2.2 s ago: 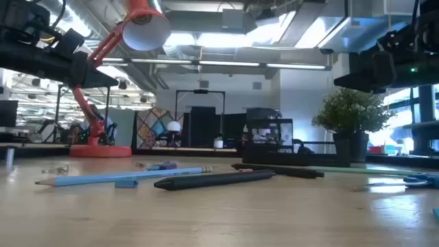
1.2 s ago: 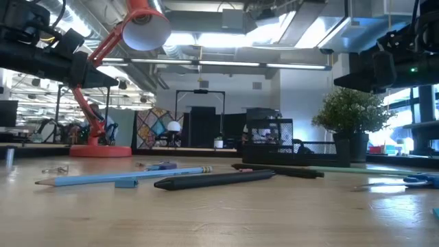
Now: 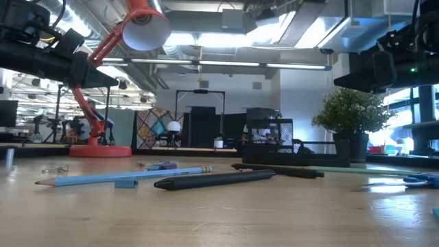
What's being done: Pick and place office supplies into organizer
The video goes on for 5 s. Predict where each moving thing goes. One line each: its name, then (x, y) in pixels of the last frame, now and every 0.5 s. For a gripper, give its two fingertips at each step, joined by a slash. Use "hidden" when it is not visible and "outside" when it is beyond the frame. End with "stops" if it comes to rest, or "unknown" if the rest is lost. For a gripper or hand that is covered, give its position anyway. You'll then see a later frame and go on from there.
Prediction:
robot's right gripper: (336, 80)/(337, 81) (336, 80)/(337, 81) (336, 80)/(337, 80) (336, 80)/(337, 81) (336, 76)/(336, 78) (337, 71)/(336, 75) (339, 63)/(336, 74) (339, 61)/(335, 77) (342, 58)/(336, 74) stops

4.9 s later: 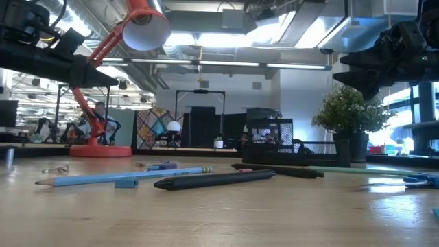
robot's left gripper: (118, 84)/(118, 84) (121, 81)/(121, 79) stops
robot's right gripper: (343, 58)/(336, 74) (343, 58)/(336, 73) (348, 36)/(340, 49) (336, 36)/(330, 52) (362, 48)/(361, 67) (413, 114)/(412, 119) outside outside outside outside outside

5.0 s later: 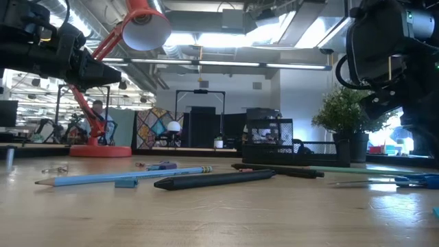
green pencil: (357, 171) (357, 171) (357, 171) (358, 171) (359, 156) (350, 129) (306, 92) (273, 67) (255, 61) (250, 58) (250, 57)
robot's left gripper: (121, 81)/(121, 77) (121, 81)/(121, 77) (121, 81)/(121, 77) (121, 81)/(121, 77) (121, 81)/(121, 77) (122, 79)/(122, 75) (131, 35)/(124, 31) (179, 26)/(176, 36) (228, 37)/(222, 56) (248, 42)/(242, 60) (247, 45)/(242, 59)
robot's right gripper: outside outside outside outside outside (415, 125)/(414, 124) (345, 89)/(345, 89) (305, 71)/(306, 72) (289, 65)/(289, 67) (283, 58)/(284, 60) (283, 58)/(284, 60)

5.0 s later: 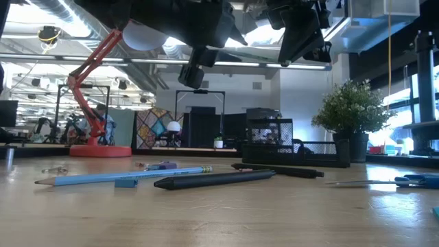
green pencil: (250, 57) (250, 56) (251, 55) (255, 52) (259, 47) (251, 46) (249, 41) (249, 46) (248, 49) (250, 51) (253, 52)
robot's left gripper: (247, 45)/(242, 59) (243, 53)/(242, 57) (243, 54)/(242, 56) (242, 56)/(242, 57) (245, 67)/(245, 68) (256, 52)/(256, 52) (255, 55)/(255, 55) (254, 59)/(254, 59) (254, 64)/(254, 64) stops
robot's right gripper: (283, 58)/(284, 60) (284, 57)/(285, 59) (283, 54)/(285, 61) (274, 42)/(274, 58) (270, 13)/(273, 16) (283, 14)/(284, 17) outside/(271, 8) outside/(268, 7) (264, 11)/(263, 14) stops

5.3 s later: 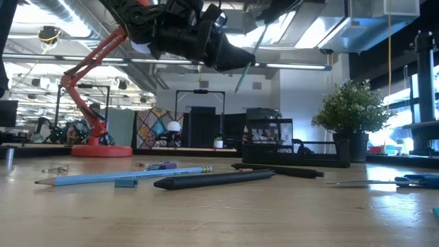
green pencil: (255, 52) (265, 62) (274, 73) (274, 87) (273, 101) (273, 111) (273, 121) (279, 128) stops
robot's left gripper: (256, 62)/(255, 58) (242, 53)/(241, 48) (239, 59)/(238, 54) (237, 63)/(235, 58) stops
robot's right gripper: (268, 19)/(268, 20) (279, 40)/(279, 40) (280, 48)/(280, 49) (277, 55)/(278, 55) (277, 78)/(278, 78) (283, 77)/(283, 77) (284, 96)/(285, 96) (287, 103)/(287, 103) (286, 97)/(287, 97) (301, 55)/(301, 57) (363, 49)/(359, 55)

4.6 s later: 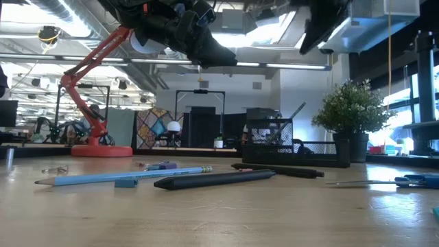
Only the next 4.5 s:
robot's left gripper: (237, 64)/(235, 58) (237, 64)/(235, 58) (237, 64)/(235, 59) (237, 64)/(235, 59) (235, 68)/(233, 63) (234, 69)/(232, 64) (234, 69)/(232, 64) (234, 69)/(232, 64) (234, 70)/(232, 65) (233, 74)/(232, 70)
robot's right gripper: (306, 44)/(305, 47) (381, 58)/(376, 67) outside/(431, 89) outside outside outside outside outside outside outside

